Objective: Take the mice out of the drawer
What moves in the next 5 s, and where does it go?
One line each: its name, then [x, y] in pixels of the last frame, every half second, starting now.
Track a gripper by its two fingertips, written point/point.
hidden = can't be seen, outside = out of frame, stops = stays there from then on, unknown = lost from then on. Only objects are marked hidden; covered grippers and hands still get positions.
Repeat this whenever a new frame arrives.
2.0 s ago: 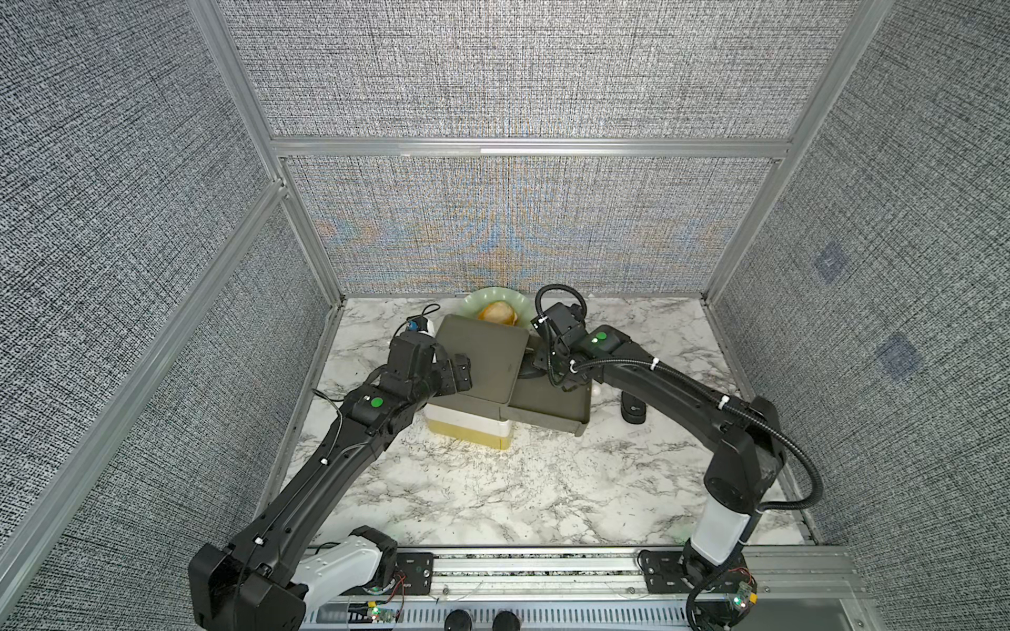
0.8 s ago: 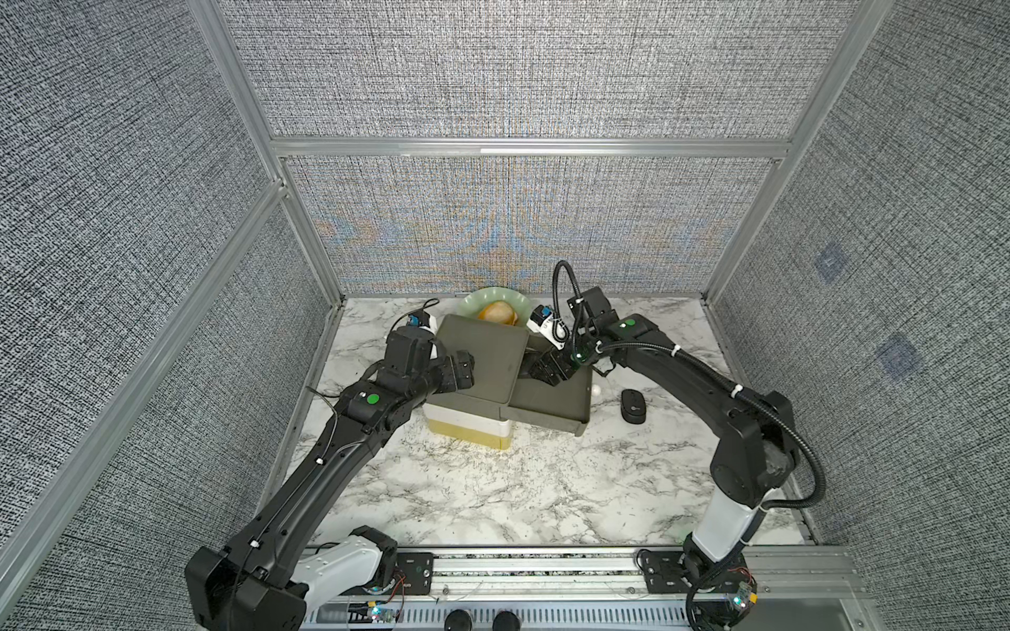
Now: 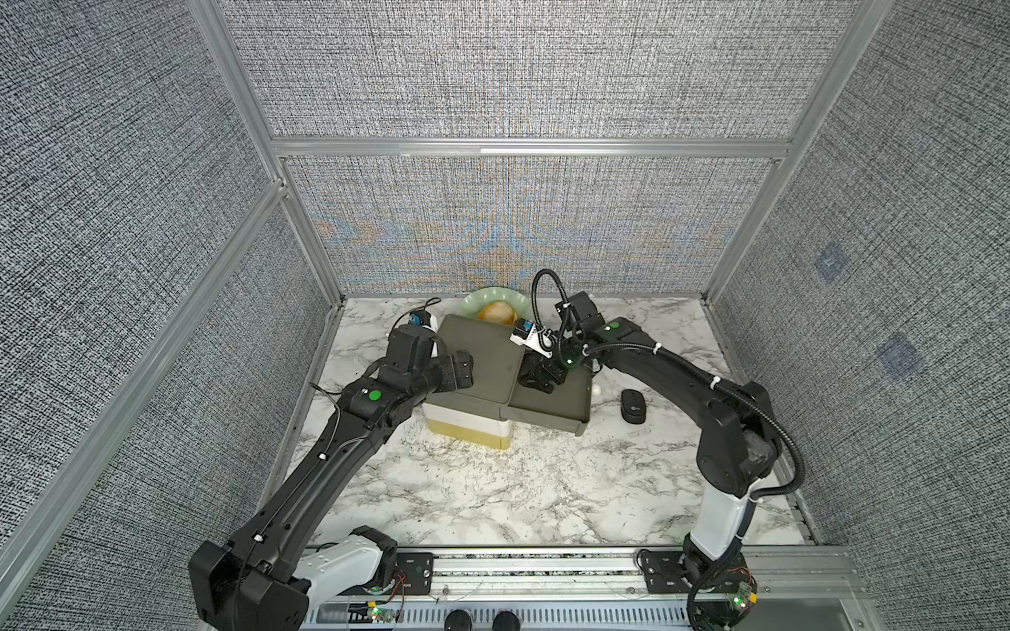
black computer mouse: [533, 368] [533, 368] [535, 367] [549, 360] [581, 345] [649, 367] [669, 386] [664, 398] [663, 405] stops
robot's left gripper: [428, 364]/[470, 360] [427, 364]/[470, 359] [427, 364]/[470, 360] [428, 361]/[470, 356] [441, 349]/[483, 346] [468, 349]/[508, 349] [467, 351]/[507, 353] [467, 351]/[507, 355] [465, 350]/[506, 354] [464, 341]/[505, 345] [426, 338]/[470, 339]
robot's right gripper: [524, 383]/[536, 353] [520, 383]/[528, 357] [523, 378]/[530, 360] [541, 379]/[551, 362] [576, 359]/[591, 346] [645, 370]/[667, 368] [663, 392]/[685, 390] [654, 406]/[674, 404] [652, 412]/[673, 410] [656, 389]/[686, 387] [628, 372]/[654, 382]

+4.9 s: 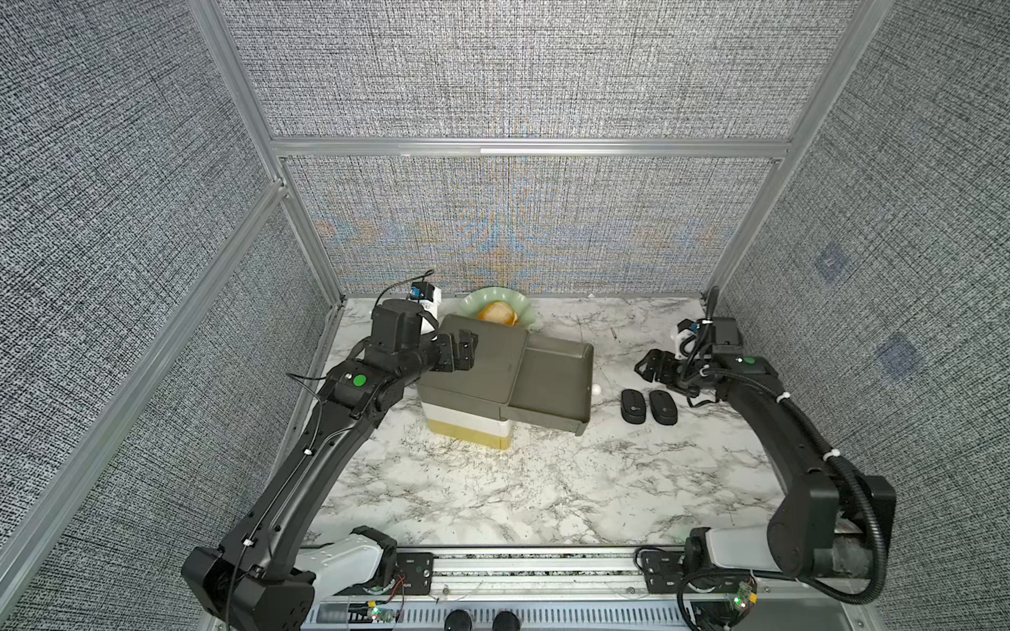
olive drawer with white knob: [549, 382] [546, 382] [505, 374] [478, 370] [466, 371] stops
white drawer with yellow knob: hidden hidden hidden [475, 385] [467, 386] [467, 386] [467, 386] [468, 387] [486, 390] [514, 395] [529, 397]
robot's left gripper: [432, 336]/[476, 338] [419, 352]/[461, 349] [427, 355]/[467, 352] [431, 347]/[470, 345] [419, 336]/[460, 333] [435, 350]/[472, 347] [437, 361]/[474, 356] [434, 360]/[472, 355] stops
robot's right gripper: [636, 368]/[664, 379] [593, 377]/[615, 384] [553, 366]/[573, 372] [522, 365]/[541, 370] [513, 368]/[531, 374] [524, 396]/[536, 407] [508, 392]/[513, 400] [507, 392]/[510, 398] [522, 397]/[524, 401] [555, 403]/[557, 408] [572, 410]/[574, 414]

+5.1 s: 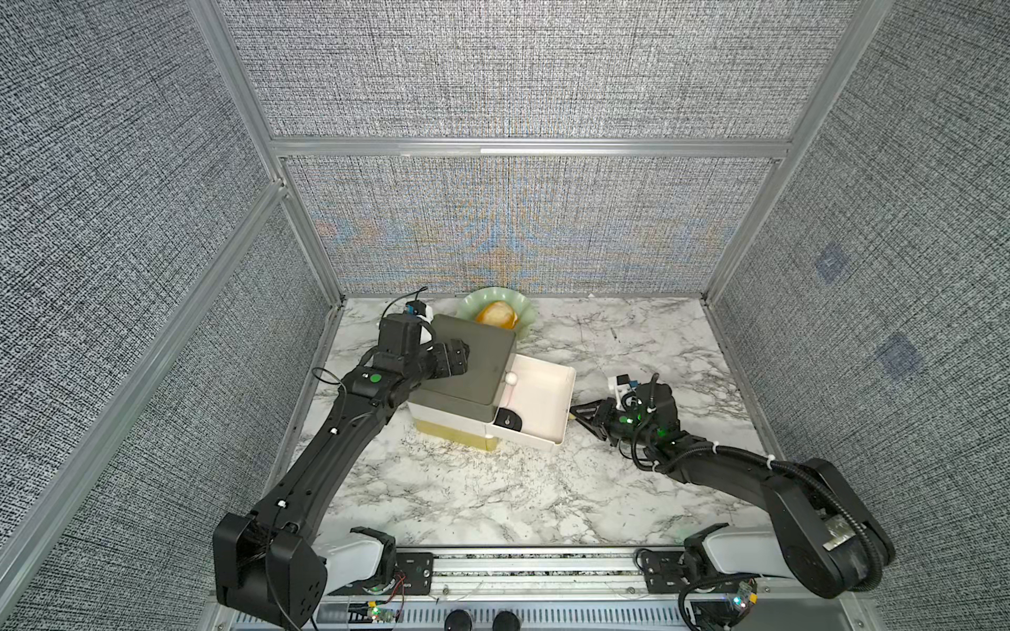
robot's left gripper: [429, 355]/[468, 350] [430, 352]/[468, 347] [425, 364]/[465, 359] [413, 384]/[454, 375] [414, 395]/[452, 384] [414, 396]/[450, 384] [418, 383]/[450, 373] stops
robot's right gripper: [571, 410]/[574, 414] [582, 388]/[594, 398] [532, 398]/[554, 388] [516, 425]/[534, 405] [513, 426]/[530, 405] [524, 419]/[541, 396] [514, 431]/[530, 407] [529, 430]/[546, 405] [510, 432]/[526, 406] [510, 424]/[527, 400] [500, 425]/[516, 401]

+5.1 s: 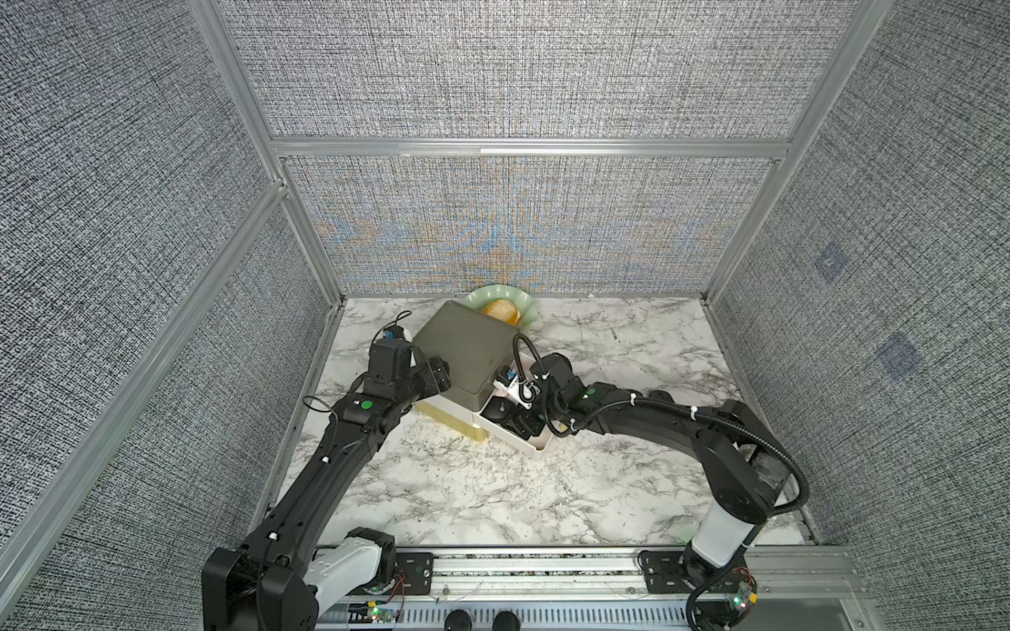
black computer mouse: [499, 410] [499, 408] [499, 407] [501, 405] [503, 400] [500, 398] [500, 398] [506, 397] [520, 393] [533, 390] [537, 388]
robot's right gripper: [502, 424]/[517, 401] [504, 422]/[518, 400] [498, 418]/[510, 399] [506, 418]/[517, 403] [509, 413]/[524, 394] [502, 412]/[515, 392] [500, 410]/[511, 392] [512, 410]/[524, 395] [524, 404]/[536, 390] [531, 399]/[545, 385] [544, 395]/[558, 383]

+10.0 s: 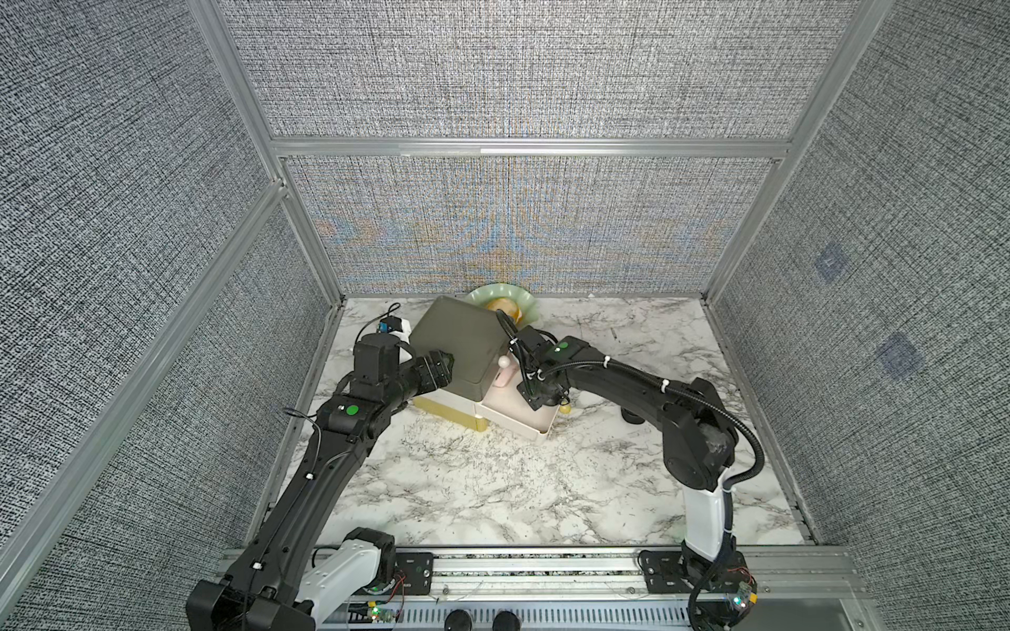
black computer mouse: [543, 391] hidden hidden [541, 386] [554, 380] [579, 367] [605, 382] [607, 395] [605, 399] stops
robot's left gripper: [420, 367]/[452, 357] [420, 368]/[451, 358] [420, 367]/[452, 357] [419, 369]/[451, 358] [418, 366]/[450, 356] [415, 358]/[447, 348] [430, 359]/[462, 351] [446, 360]/[478, 354] stops
robot's right gripper: [533, 397]/[554, 379] [539, 404]/[560, 383] [543, 396]/[560, 380] [550, 390]/[561, 380] [551, 381]/[561, 374] [572, 369]/[582, 368] [603, 385]/[609, 389] [603, 392]/[609, 399] [602, 393]/[607, 402] [598, 392]/[606, 407] [595, 398]/[608, 419]

